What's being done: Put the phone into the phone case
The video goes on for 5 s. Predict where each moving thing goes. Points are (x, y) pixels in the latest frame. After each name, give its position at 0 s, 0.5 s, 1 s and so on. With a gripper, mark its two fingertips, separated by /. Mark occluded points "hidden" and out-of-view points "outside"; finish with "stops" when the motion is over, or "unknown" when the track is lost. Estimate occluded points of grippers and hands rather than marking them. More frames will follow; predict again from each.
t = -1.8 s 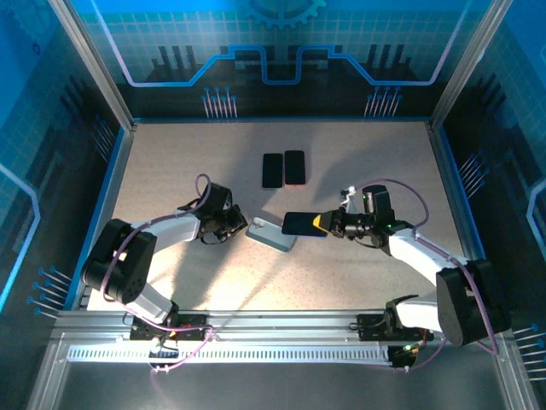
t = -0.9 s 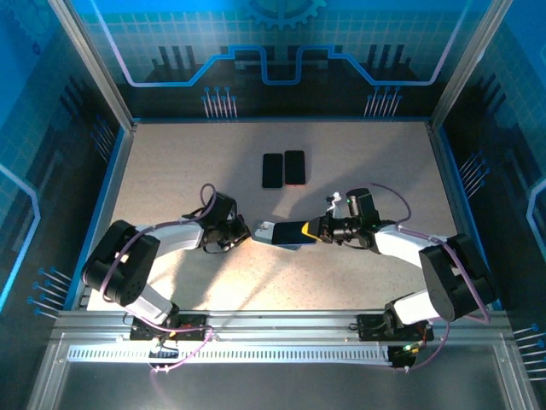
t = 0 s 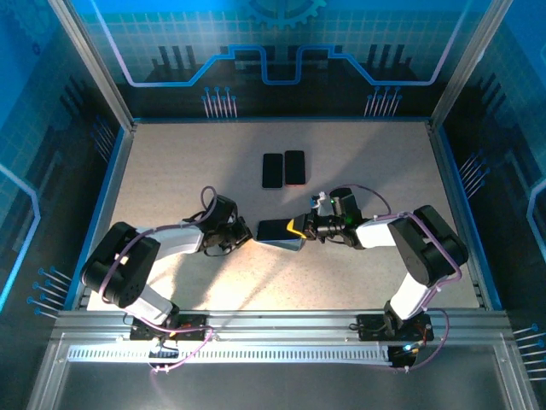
robot's left gripper: (250, 238)/(250, 238) (253, 242)/(254, 241) (255, 242)/(255, 242) (256, 242)/(256, 242) (254, 234)/(255, 234) (262, 232)/(263, 231) (267, 229)/(268, 229) (268, 230)/(269, 229) (269, 229)/(270, 229) (269, 229)/(270, 229) (256, 223)/(256, 223)
robot's right gripper: (289, 228)/(290, 229) (290, 228)/(291, 229) (289, 228)/(291, 229) (289, 228)/(291, 229) (290, 228)/(291, 229) (290, 229)/(292, 229) (291, 228)/(292, 229) (292, 231)/(296, 233) (293, 234)/(300, 237) stops

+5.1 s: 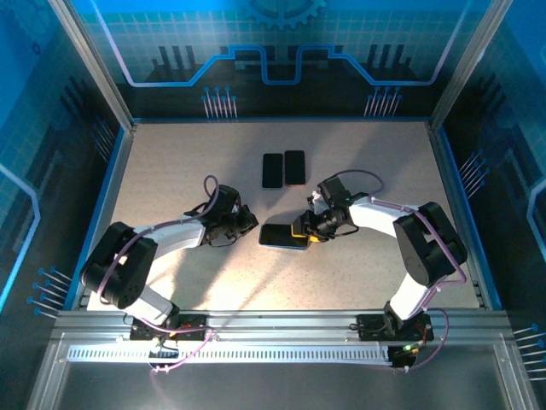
robot's left gripper: (255, 224)/(256, 224) (257, 234)/(258, 234) (261, 236)/(261, 235) (263, 237)/(263, 237) (264, 238)/(264, 237) (264, 238)/(265, 238) (264, 238)/(265, 238) (264, 239)/(264, 238) stops
robot's right gripper: (294, 234)/(305, 238) (294, 235)/(305, 239) (296, 236)/(307, 240) (293, 235)/(310, 239) (292, 234)/(314, 238) (293, 235)/(316, 239) (293, 233)/(317, 236) (305, 235)/(315, 235) (319, 246)/(320, 246) stops

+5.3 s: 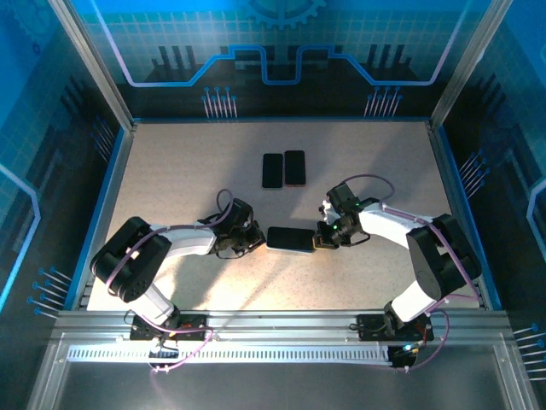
robot's left gripper: (263, 243)/(264, 242) (263, 243)/(263, 242) (263, 243)/(263, 242) (263, 243)/(263, 242) (263, 243)/(263, 243) (263, 243)/(263, 243) (262, 242)/(262, 242) (259, 237)/(259, 237) (269, 224)/(269, 223) (270, 227)/(270, 227) (271, 227)/(271, 227)
robot's right gripper: (316, 246)/(316, 246) (316, 247)/(316, 247) (312, 243)/(313, 243) (314, 247)/(315, 247) (313, 248)/(314, 248) (312, 251)/(313, 251) (312, 253)/(312, 253) (312, 249)/(313, 249) (313, 230)/(314, 230) stops

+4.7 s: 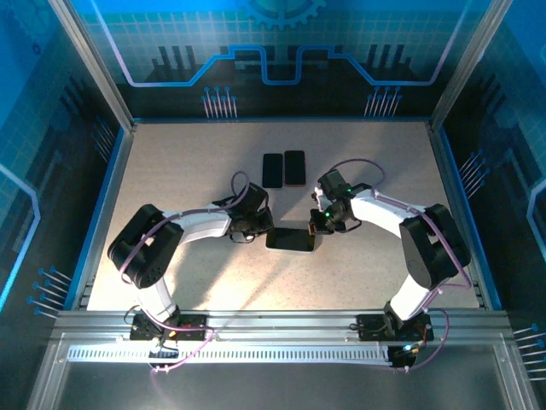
black phone: (290, 239) (291, 239) (291, 239) (291, 239) (291, 239) (292, 239) (297, 239) (298, 238) (304, 236) (316, 232) (318, 231)
light blue phone case: (290, 240) (291, 240) (291, 240) (291, 240) (291, 240) (292, 240) (297, 240) (298, 239) (304, 237) (316, 233) (318, 232)
robot's left gripper: (270, 228)/(270, 228) (271, 227)/(271, 227) (271, 227)/(271, 227) (271, 227)/(271, 227) (272, 227)/(272, 227) (284, 219)/(284, 219) (288, 216)/(288, 216) (276, 240)/(277, 240) (281, 250)/(282, 250) (302, 225)/(302, 225) (309, 212)/(310, 212)
robot's right gripper: (313, 232)/(313, 232) (314, 233)/(315, 233) (314, 235)/(314, 235) (314, 237)/(314, 238) (313, 237)/(314, 238) (316, 236)/(316, 236) (322, 238)/(323, 238) (319, 240)/(320, 240) (316, 239)/(317, 239) (320, 236)/(321, 236) (327, 230)/(328, 230)

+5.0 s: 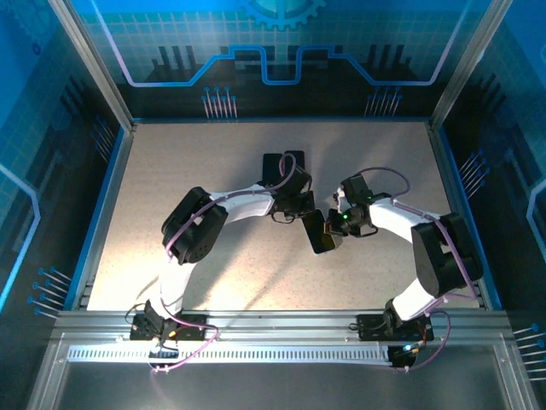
black phone: (318, 231) (318, 231) (322, 231) (320, 226) (318, 221) (318, 216) (321, 212) (322, 208) (318, 198) (318, 197) (321, 187)
light blue phone case: (318, 232) (318, 232) (322, 231) (320, 227) (318, 222) (318, 217) (321, 213) (322, 209) (318, 199) (318, 198) (321, 188)
robot's left gripper: (311, 211)/(311, 211) (296, 229)/(296, 228) (307, 230)/(307, 230) (309, 221)/(309, 221) (296, 220)/(297, 219) (301, 214)/(302, 214) (307, 206)/(308, 206) (306, 200)/(307, 200) (301, 198)/(302, 198) stops
robot's right gripper: (327, 231)/(328, 231) (329, 237)/(330, 238) (328, 263)/(328, 263) (326, 262)/(327, 262) (324, 244)/(324, 244) (323, 241)/(324, 241) (323, 237)/(323, 237) (322, 233)/(322, 233) (320, 222)/(320, 222) (320, 221)/(320, 221) (324, 209)/(325, 209)

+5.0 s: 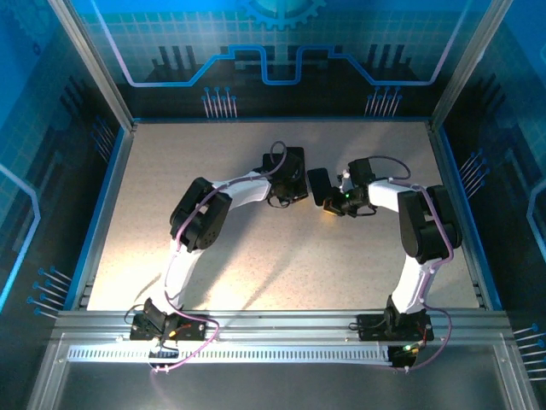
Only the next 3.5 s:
black phone: (321, 187) (321, 185) (320, 182) (318, 177) (317, 172) (317, 167) stops
light blue phone case: (321, 188) (321, 186) (320, 183) (318, 178) (317, 173) (317, 168) stops
robot's left gripper: (303, 196)/(304, 196) (304, 196)/(304, 195) (297, 201)/(298, 201) (296, 202)/(297, 202) (296, 201)/(297, 201) (262, 192)/(288, 184) (200, 183)/(231, 180) (172, 189)/(203, 188)
robot's right gripper: (324, 209)/(325, 209) (323, 207)/(324, 207) (321, 204)/(321, 204) (317, 198)/(317, 199) (313, 183)/(314, 183) (323, 175)/(344, 183) (354, 186)/(381, 190) (358, 186)/(387, 185)

